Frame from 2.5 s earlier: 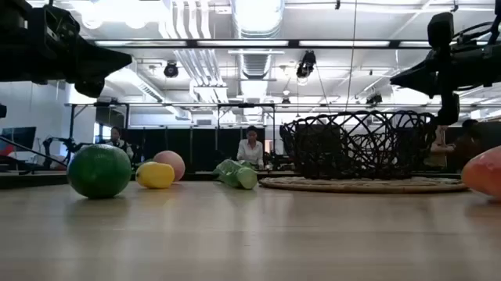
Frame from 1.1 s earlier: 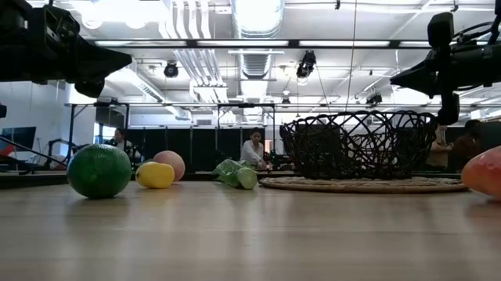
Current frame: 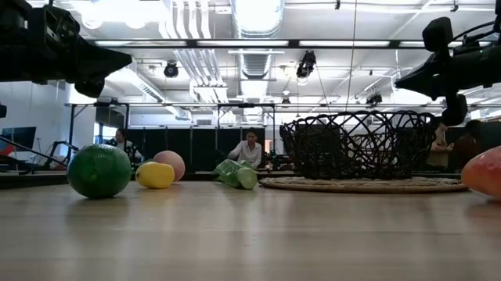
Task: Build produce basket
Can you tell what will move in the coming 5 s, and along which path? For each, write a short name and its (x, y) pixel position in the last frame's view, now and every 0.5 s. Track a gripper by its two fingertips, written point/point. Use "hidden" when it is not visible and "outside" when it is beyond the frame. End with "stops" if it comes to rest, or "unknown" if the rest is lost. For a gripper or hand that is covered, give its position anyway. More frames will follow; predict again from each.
green celery stalk: (236, 174) (236, 174) (236, 174) (237, 174) (239, 174) (242, 174) (241, 149) (238, 107) (275, 91) (352, 115) (352, 144)
pink peach: (168, 167) (168, 167) (168, 167) (168, 167) (168, 167) (168, 167) (159, 167) (143, 167) (113, 167) (72, 165) (69, 165)
robot's right gripper: (394, 111)/(394, 111) (381, 98)/(381, 98) (342, 70)/(342, 71) (268, 77)/(274, 80) (220, 133)/(232, 129) (227, 165)/(243, 159) (226, 186)/(238, 181) (219, 145)/(220, 145) (277, 77)/(277, 77) (339, 139)/(339, 138) (337, 165)/(336, 162)

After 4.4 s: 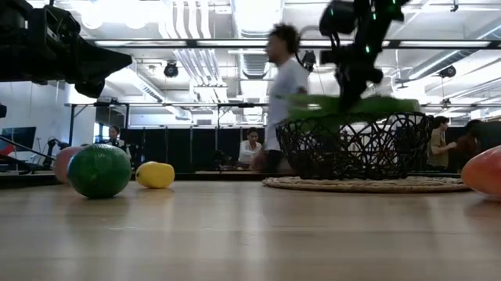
green celery stalk: (352, 109) (352, 138) (352, 146) stops
white daikon radish: hidden hidden hidden hidden hidden hidden hidden (478, 17) (360, 73) (332, 129) (335, 138)
robot's right gripper: (339, 129)/(339, 129) (337, 162)/(336, 160) (332, 135)/(335, 133) (365, 76)/(359, 84) outside outside outside (468, 62)/(453, 68) (319, 98)/(321, 99) (325, 161)/(327, 161) (322, 164)/(328, 165)

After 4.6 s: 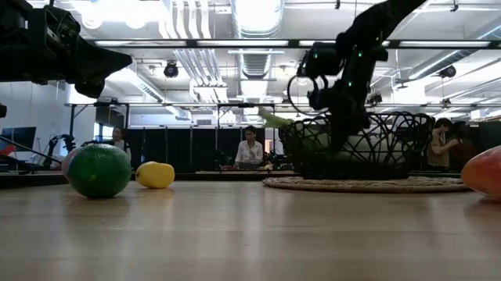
yellow lemon: (155, 175) (155, 175) (155, 175) (155, 175) (155, 175) (155, 175) (171, 175) (205, 176) (206, 176) (206, 176) (207, 166)
robot's right gripper: (327, 169)/(329, 169) (319, 151)/(326, 153) (314, 89)/(321, 96) (252, 56)/(254, 68) (157, 132)/(167, 125) (134, 169)/(143, 161) (154, 178)/(158, 174) (181, 153)/(181, 153) (236, 109)/(236, 109) (224, 143)/(224, 143) (202, 192)/(197, 183)

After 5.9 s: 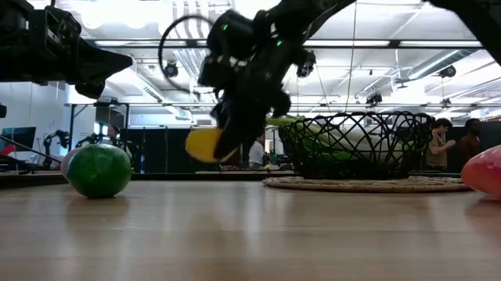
yellow lemon: (210, 145) (287, 125) (349, 109) hidden hidden hidden hidden hidden hidden hidden hidden
robot's right gripper: (210, 163)/(206, 162) (282, 104)/(283, 102) (350, 141)/(357, 140) (356, 171)/(366, 166) (355, 145)/(369, 141) (347, 114)/(355, 117) (412, 129)/(413, 139) outside (479, 159)/(493, 179) (470, 204)/(491, 212) (475, 228)/(481, 228)

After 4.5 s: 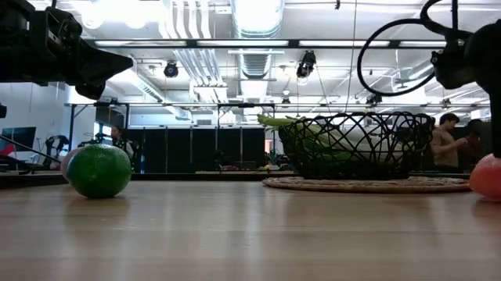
red-orange mango: (495, 176) (496, 175) (497, 174) (498, 174) (499, 175) (483, 147) (403, 50) (353, 102) (339, 130) (338, 142) (337, 151)
robot's right gripper: (470, 204)/(491, 212) (475, 228)/(481, 228) (450, 141)/(444, 151) (498, 172)/(475, 177) outside outside/(492, 227) (355, 73)/(359, 77) (319, 123)/(327, 126) (313, 142)/(324, 146) (333, 130)/(339, 136) (340, 149)/(340, 150)

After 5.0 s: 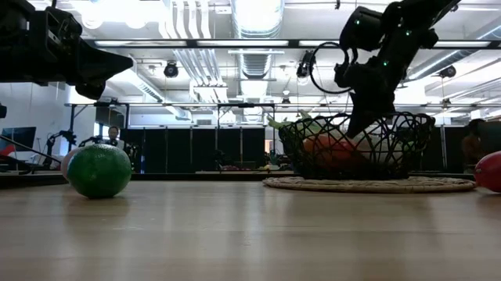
round red fruit: hidden hidden hidden hidden hidden hidden hidden (383, 98) (373, 112) (357, 134) hidden
robot's right gripper: (340, 149)/(340, 150) (359, 111)/(359, 111) (468, 109)/(467, 110) outside outside outside outside (395, 78)/(395, 78) (356, 127)/(356, 127) (346, 135)/(348, 135) (349, 108)/(355, 108)

